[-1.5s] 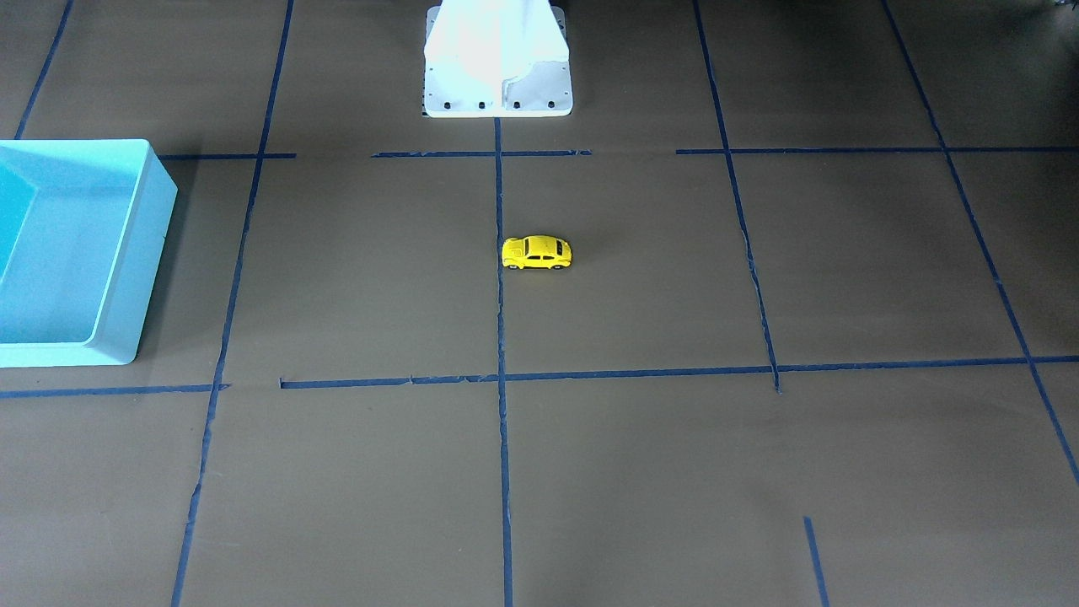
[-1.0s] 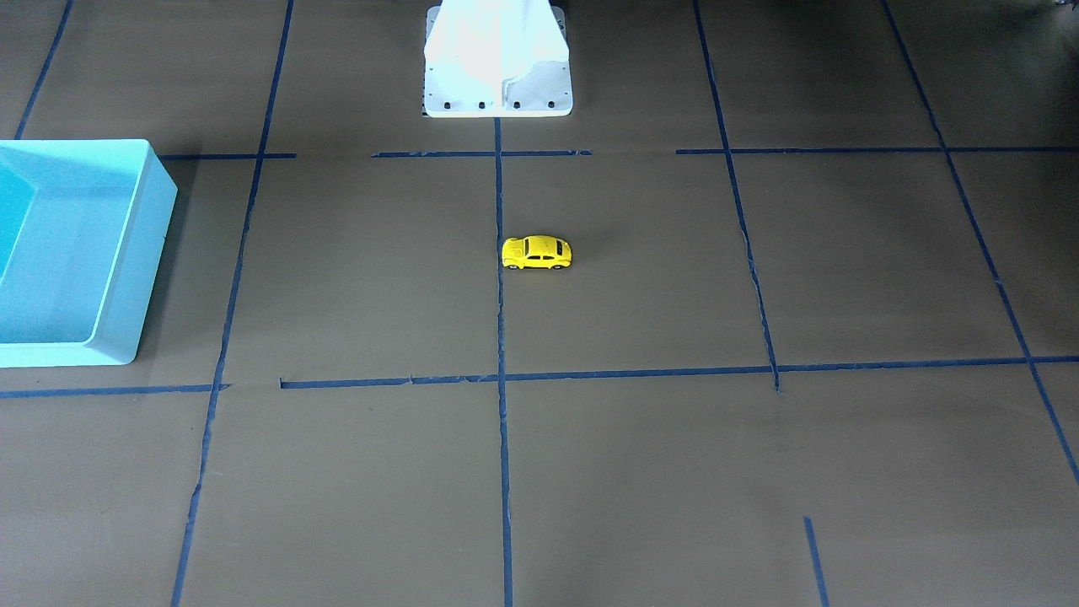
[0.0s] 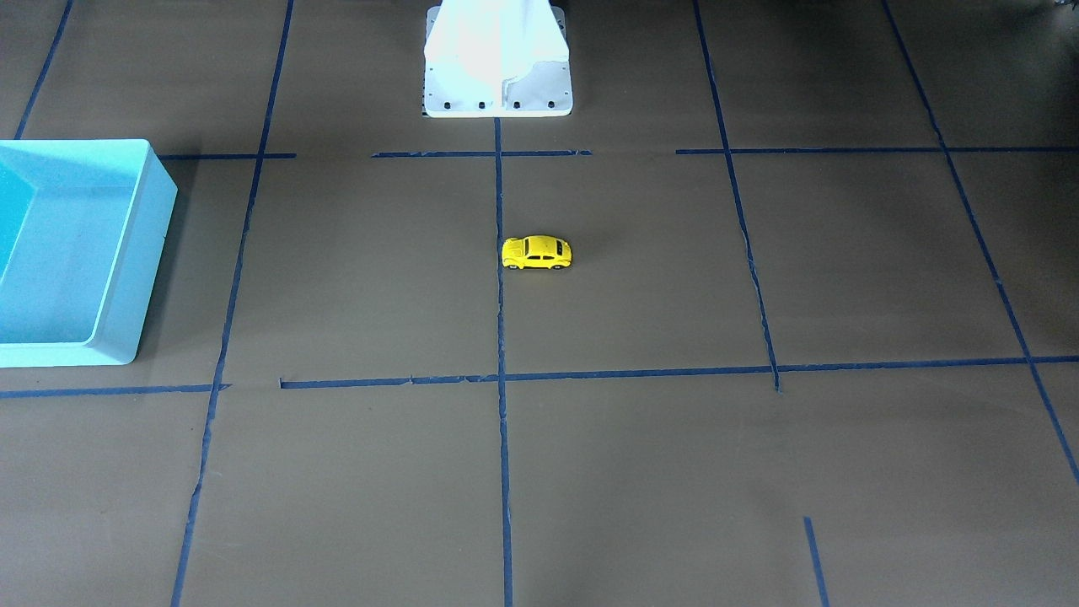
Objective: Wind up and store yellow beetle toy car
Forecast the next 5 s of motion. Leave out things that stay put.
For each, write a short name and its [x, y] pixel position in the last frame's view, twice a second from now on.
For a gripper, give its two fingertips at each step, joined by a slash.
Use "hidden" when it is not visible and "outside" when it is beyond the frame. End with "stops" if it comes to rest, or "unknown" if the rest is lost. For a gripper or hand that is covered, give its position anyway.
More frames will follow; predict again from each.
robot's left gripper: outside outside outside/[1046, 197] [907, 257]/[850, 212] [723, 256]/[686, 204] [615, 243]/[593, 189] [578, 246]/[570, 194] [551, 245]/[548, 194] [536, 255]/[533, 205] [531, 256]/[528, 206] [532, 264]/[530, 215]

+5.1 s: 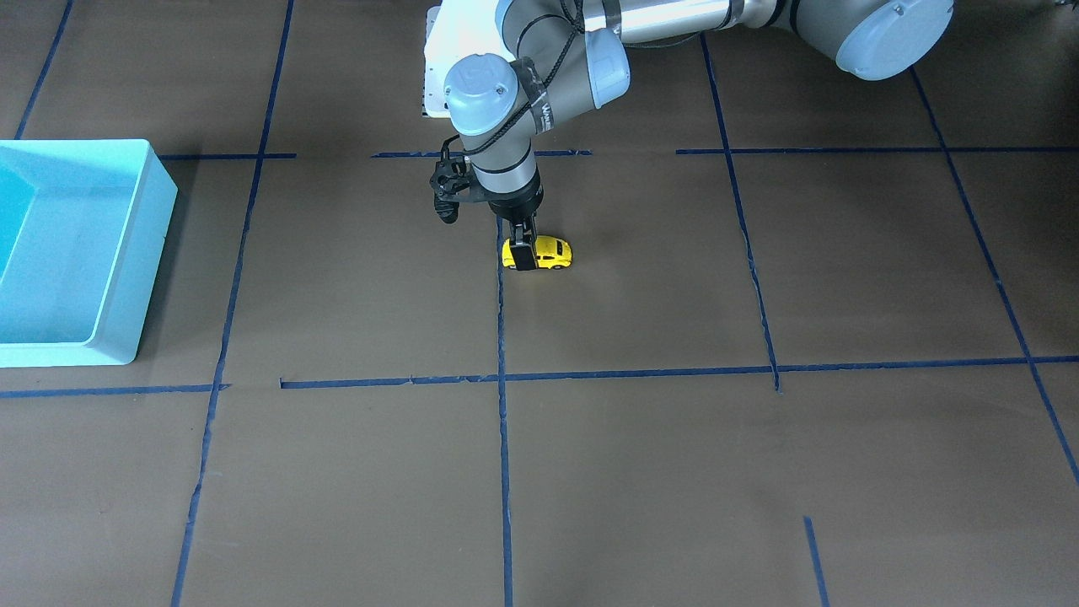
yellow beetle toy car: [536, 253] [536, 253] [536, 253] [536, 253] [536, 253] [532, 251] [513, 248] [493, 245] [476, 243] [478, 250] [494, 251]
robot's left gripper: [532, 266]/[530, 218] [532, 267]/[531, 220] [531, 266]/[530, 220] [531, 266]/[530, 222] [531, 267]/[530, 227] [530, 261]/[530, 239] [515, 262]/[515, 240] [482, 257]/[484, 236] [470, 253]/[473, 230] [472, 259]/[475, 236] [478, 261]/[480, 238]

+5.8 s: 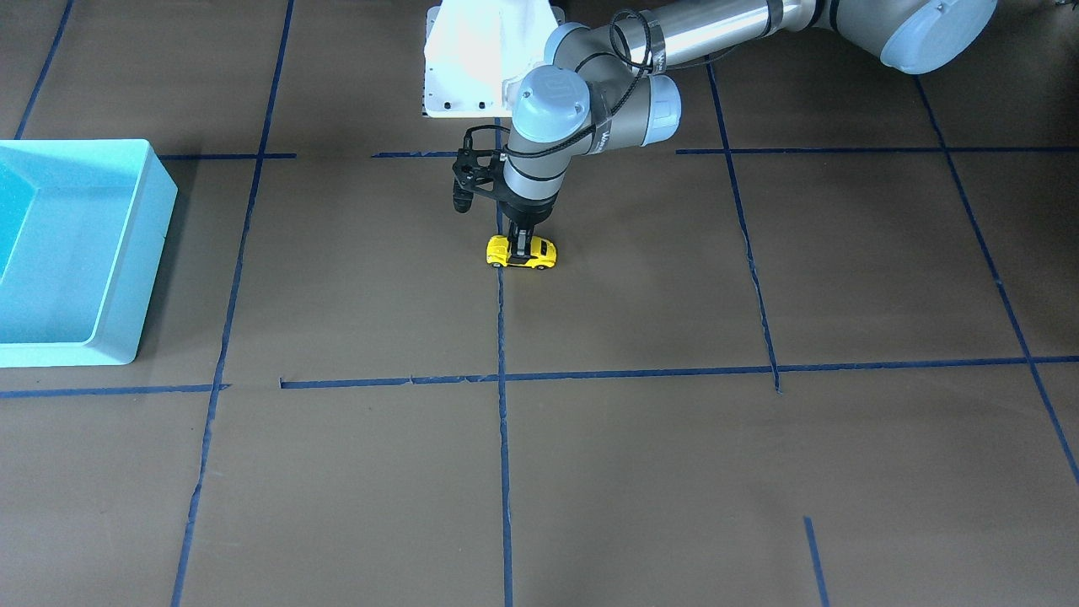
yellow beetle toy car: [521, 253] [523, 248] [404, 244] [282, 240] [240, 239] [212, 239] stops
robot's left gripper: [512, 261]/[513, 239] [541, 264]/[543, 235] [600, 258]/[598, 211] [662, 250]/[658, 202] [731, 246]/[720, 197] [894, 241]/[858, 195] outside/[1026, 173] outside outside stops

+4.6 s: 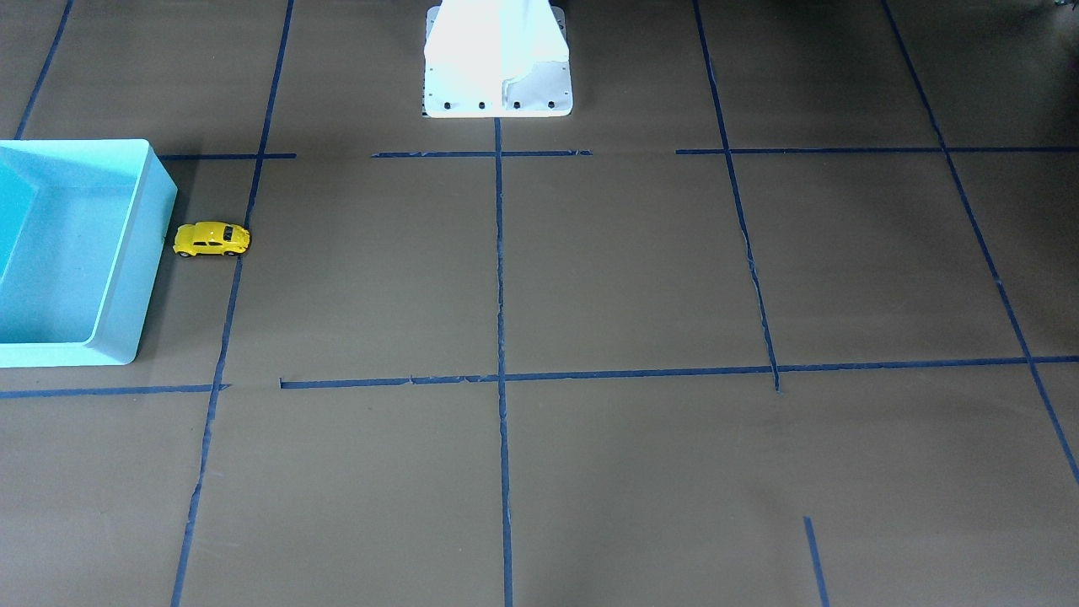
robot's right gripper: outside outside [118, 212]/[44, 253] [163, 200]/[103, 252] [211, 194]/[173, 251] [221, 193]/[202, 246] [196, 191]/[189, 243] [190, 195]/[184, 245] [199, 199]/[195, 249] [209, 204]/[207, 254] [207, 210]/[205, 260]

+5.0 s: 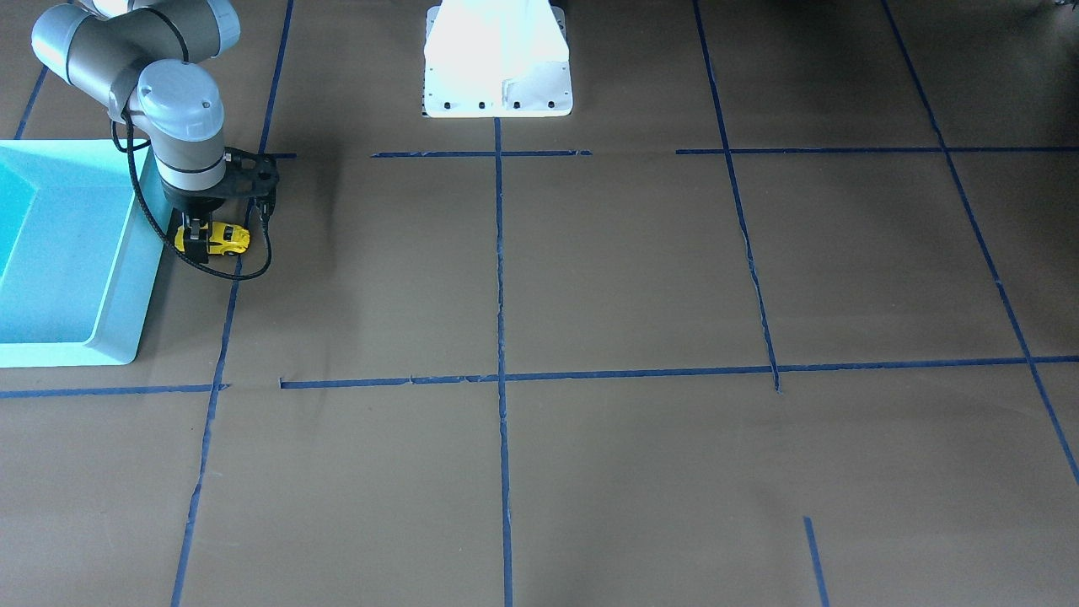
yellow beetle toy car: [212, 239] [212, 239] [208, 231] [176, 221] [87, 213] [78, 223] [69, 233] [69, 237] [81, 237] [91, 236] [91, 236]
robot's right gripper: [207, 210]/[205, 259] [210, 222]/[207, 256] [213, 228]/[211, 253] [184, 210]/[180, 237] [67, 198]/[61, 227] [31, 212]/[23, 239] [39, 229]/[29, 255] [71, 229]/[65, 254] [84, 221]/[79, 255] [68, 210]/[55, 262] outside

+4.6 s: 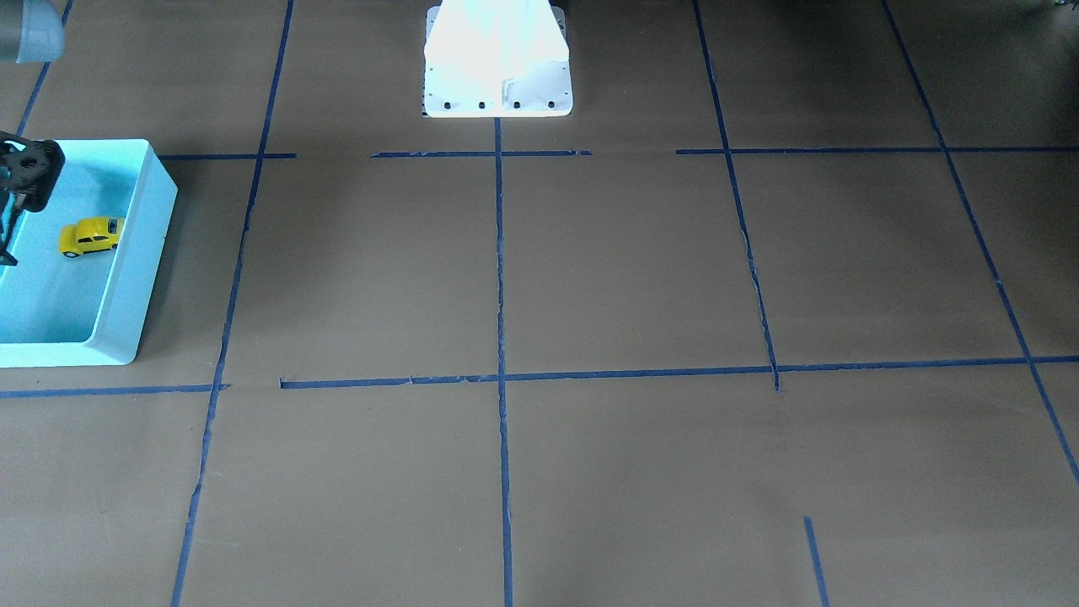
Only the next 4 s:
robot's right gripper: [43, 211]/[23, 265] outside outside outside outside outside stops

